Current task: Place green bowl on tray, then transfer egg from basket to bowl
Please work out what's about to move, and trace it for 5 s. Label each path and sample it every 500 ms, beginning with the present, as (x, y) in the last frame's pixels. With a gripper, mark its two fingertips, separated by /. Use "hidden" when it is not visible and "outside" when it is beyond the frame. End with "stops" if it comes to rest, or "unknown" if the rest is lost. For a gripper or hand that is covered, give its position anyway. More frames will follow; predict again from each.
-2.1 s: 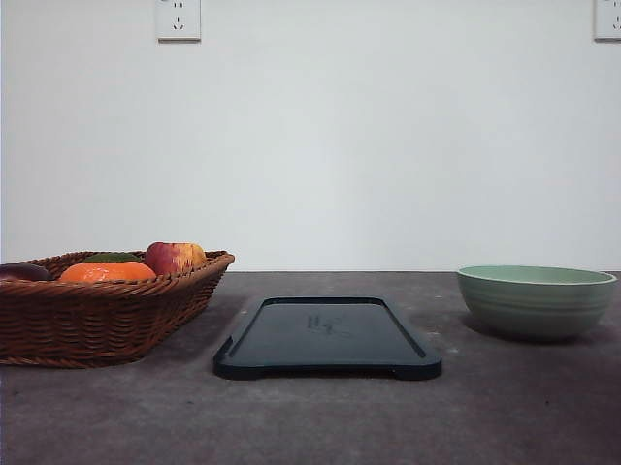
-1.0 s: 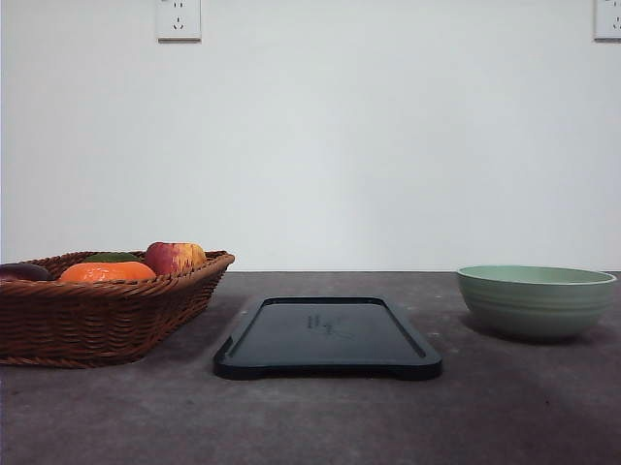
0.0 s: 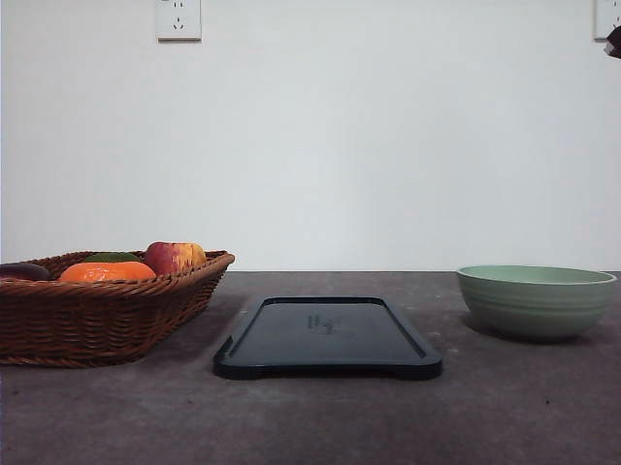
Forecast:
green bowl: (537, 302) (537, 302) (537, 302) (537, 302) (535, 270) (448, 183) (389, 206) (344, 259) (316, 293) (315, 298) (315, 298)
robot's right gripper: outside outside (608, 194)/outside (583, 278)/(613, 284) (602, 297)/(602, 297) (501, 180)/(501, 180) (378, 216)/(378, 216) (363, 287)/(363, 287) (355, 300)/(366, 303) (357, 230)/(377, 234) (381, 165)/(401, 170)

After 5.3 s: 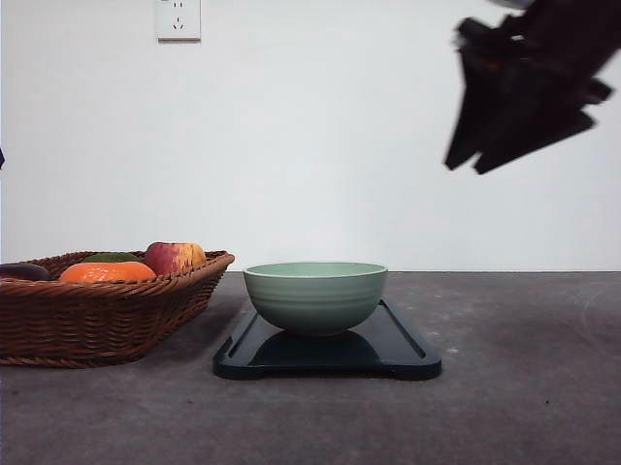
brown egg: hidden hidden hidden hidden hidden hidden (108, 244) (187, 188) (289, 187) (320, 259) (318, 292)
robot's left gripper: outside outside (16, 176)/(60, 167) (109, 223)/(145, 222) (96, 305)/(133, 307) (106, 305)/(126, 306) (107, 297)/(127, 298) (181, 178)/(199, 174) (312, 176)/(331, 169) (326, 272)/(346, 270) (323, 303)/(343, 303)
robot's right gripper: (444, 169)/(464, 173) (516, 174)/(538, 178) (517, 172)/(538, 176) (516, 171)/(537, 175) (515, 170)/(537, 174) (515, 170)/(537, 174) (515, 170)/(537, 174) (508, 160)/(529, 164) stops

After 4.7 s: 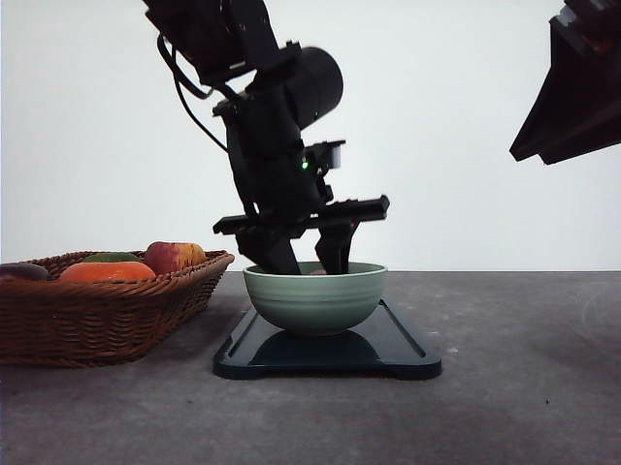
robot's left gripper: (323, 301)/(344, 300) (322, 304)/(343, 304) (322, 305)/(342, 304) (318, 308)/(349, 308) (305, 273)/(345, 271) (257, 191)/(298, 183) (62, 144)/(108, 130) outside (0, 131)/(0, 131) outside outside
robot's right gripper: (506, 157)/(528, 161) (506, 156)/(527, 160) (503, 152)/(524, 157) (502, 152)/(524, 157) (502, 151)/(523, 155) (502, 151)/(523, 155) (498, 154)/(519, 160) (508, 157)/(510, 158) (505, 152)/(506, 153) stops

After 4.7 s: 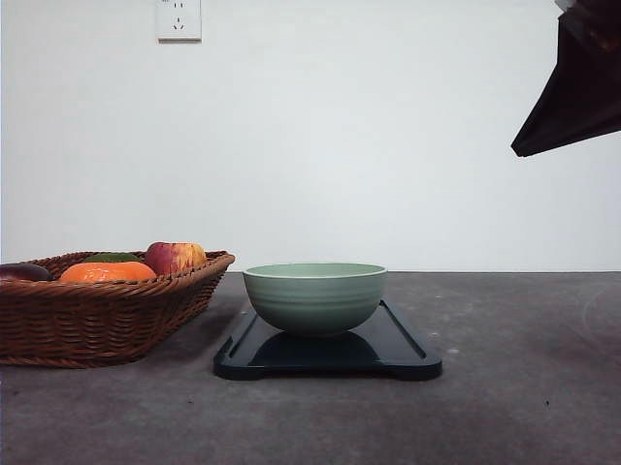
robot's right gripper: (505, 152)/(506, 153) (505, 152)/(506, 152) (504, 151)/(506, 151) (504, 151)/(506, 151) outside outside outside stops

